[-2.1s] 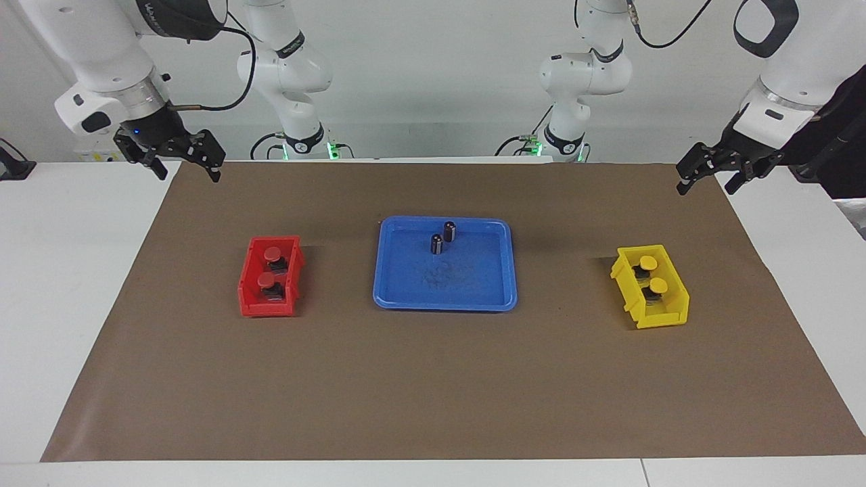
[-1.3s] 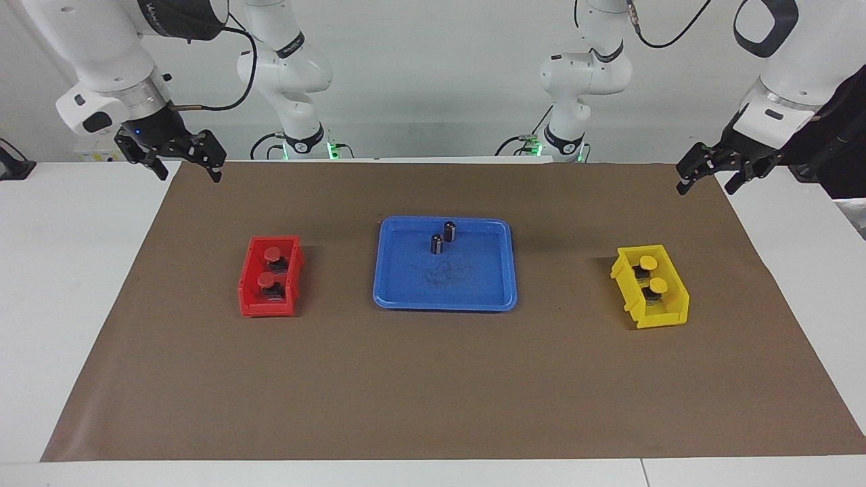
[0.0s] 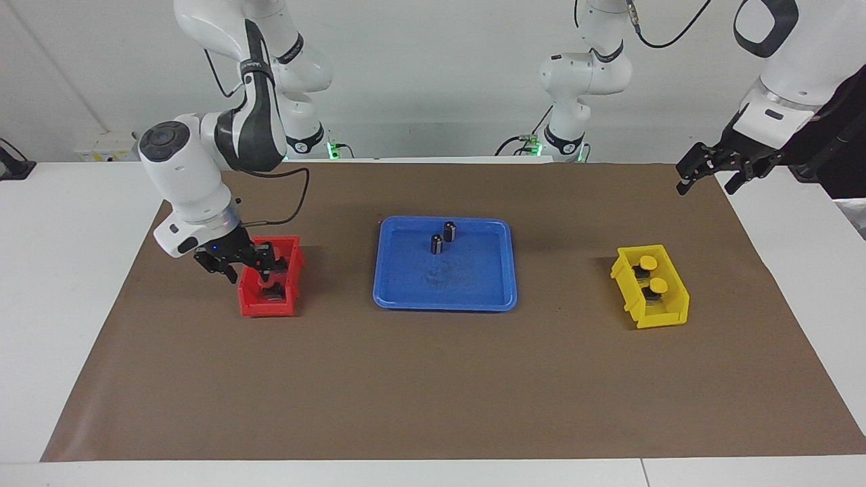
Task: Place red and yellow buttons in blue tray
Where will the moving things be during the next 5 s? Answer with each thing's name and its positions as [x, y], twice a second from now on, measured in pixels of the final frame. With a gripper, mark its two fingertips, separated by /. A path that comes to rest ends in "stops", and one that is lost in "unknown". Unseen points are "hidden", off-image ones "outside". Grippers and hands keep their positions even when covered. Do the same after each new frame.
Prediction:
red button: [268, 285] [268, 285] [268, 285] [264, 279] [316, 270] [398, 269] [432, 273] stops
robot's left gripper: [685, 191]/[729, 190] [685, 191]/[729, 190] [685, 191]/[729, 190] [685, 191]/[729, 190] [683, 191]/[728, 190] [671, 215]/[713, 214] [653, 274]/[682, 273] [661, 292]/[688, 290] [659, 293]/[686, 291] [651, 294]/[678, 292] [656, 295]/[672, 294]
robot's right gripper: [235, 280]/[265, 279] [248, 285]/[275, 284] [254, 286]/[279, 285] [256, 283]/[273, 282] [297, 264]/[317, 264] [414, 266]/[431, 267] [427, 271]/[444, 272] [427, 277]/[443, 278] [401, 271]/[439, 275] [263, 256]/[304, 257] [250, 255]/[283, 253]

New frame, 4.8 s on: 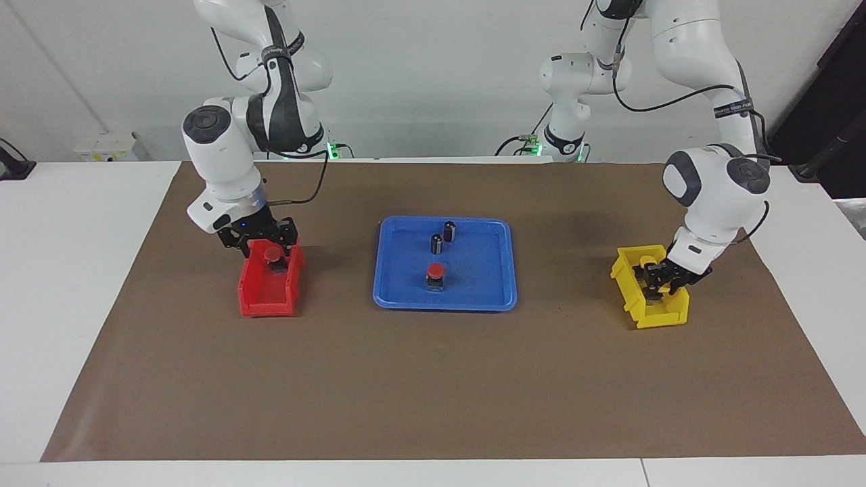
red button: [275, 260] [275, 260] [275, 260] [273, 260] [274, 256] [314, 258] [355, 265] [392, 274] [405, 282] stops
yellow button: [655, 289] [675, 279] [529, 273] [484, 276] [465, 277] stops
robot's left gripper: [651, 294]/[672, 293] [678, 281]/[696, 280] [525, 277]/[542, 273] [459, 280]/[474, 276] [460, 282]/[475, 278] [462, 282]/[478, 277] [466, 270]/[501, 259] [555, 251]/[595, 242] [651, 269]/[690, 266] [651, 271]/[678, 270] [639, 263]/[666, 262]
robot's right gripper: [249, 255]/[286, 254] [254, 257]/[282, 256] [261, 261]/[286, 260] [263, 260]/[284, 259] [258, 256]/[273, 254] [314, 258]/[331, 257] [342, 264]/[359, 264] [391, 276]/[406, 276] [400, 286]/[414, 286] [389, 280]/[409, 281] [354, 265]/[396, 269]

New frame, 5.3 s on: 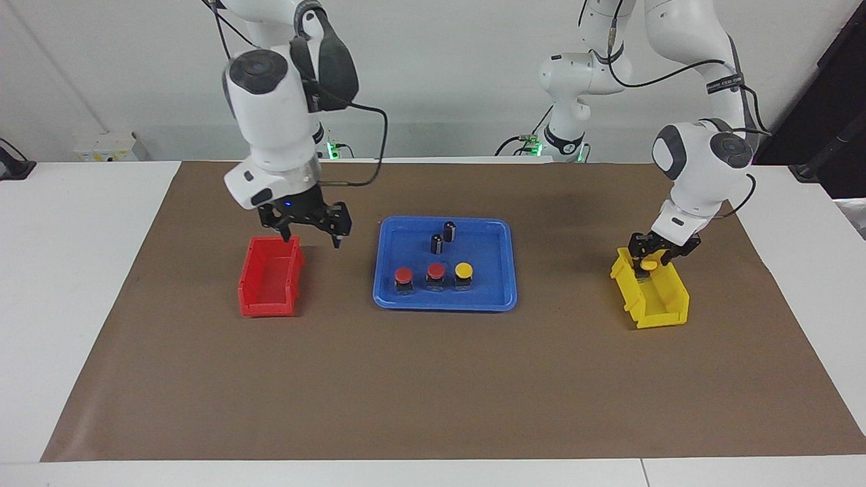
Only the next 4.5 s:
yellow button: [645, 268] [648, 269] [602, 250] [504, 260] [493, 272] stops
robot's left gripper: [637, 265]/[663, 264] [644, 268]/[661, 267] [590, 246]/[608, 244] [495, 259]/[511, 257] [487, 272]/[503, 270] [488, 263]/[522, 258] [588, 230]/[629, 227] [658, 207]/[702, 206] [680, 191]/[724, 191] [685, 188]/[729, 188]
robot's right gripper: [290, 240]/[336, 245] [185, 181]/[236, 184] [157, 179]/[207, 182] stops

